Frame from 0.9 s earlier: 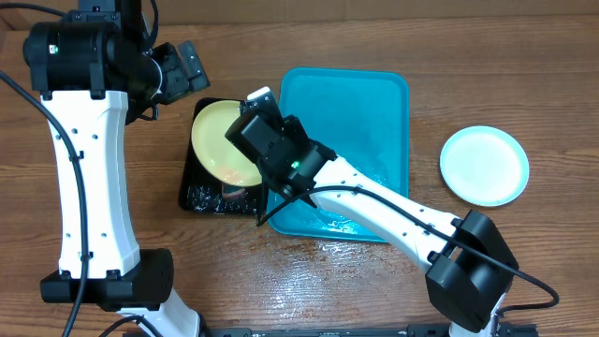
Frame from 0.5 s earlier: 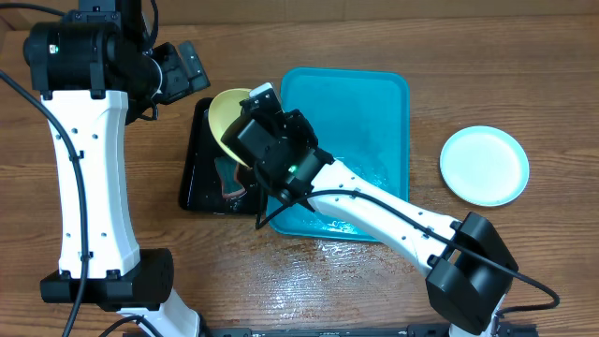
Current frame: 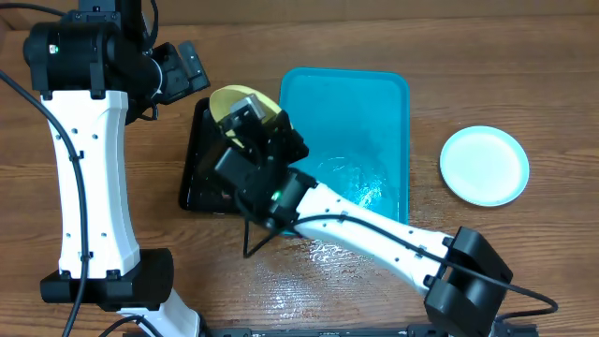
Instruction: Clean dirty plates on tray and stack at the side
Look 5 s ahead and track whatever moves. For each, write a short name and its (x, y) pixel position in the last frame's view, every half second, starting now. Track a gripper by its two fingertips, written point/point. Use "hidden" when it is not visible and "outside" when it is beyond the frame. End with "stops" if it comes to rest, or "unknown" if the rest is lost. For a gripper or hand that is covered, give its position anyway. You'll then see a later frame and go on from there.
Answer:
yellow plate: (251, 123) (240, 129) (240, 128) (321, 142) (403, 156) (485, 170) (484, 165) stops
robot's right gripper: (286, 117)/(286, 117) (276, 123)/(276, 123) (276, 123)/(276, 123) (327, 107)/(327, 107) (479, 108)/(479, 108) (517, 198)/(519, 202) (456, 138)/(489, 160) (415, 161)/(457, 163) (436, 169)/(490, 156) (423, 196)/(473, 181) (416, 198)/(464, 185)

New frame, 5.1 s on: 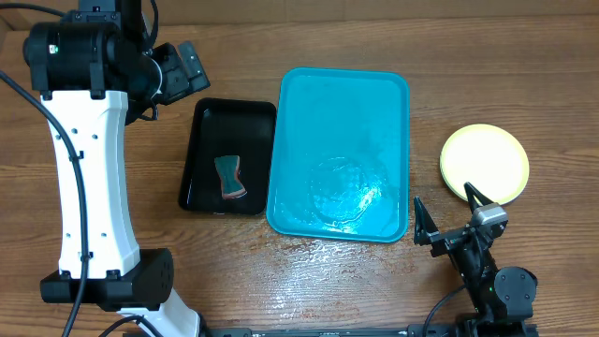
robot's left gripper: (148, 105)/(199, 79) (148, 105)/(199, 79) (135, 69)/(197, 46) (131, 95)/(197, 94) (166, 164)/(221, 172) (167, 185)/(219, 190) (179, 197)/(226, 199) stops

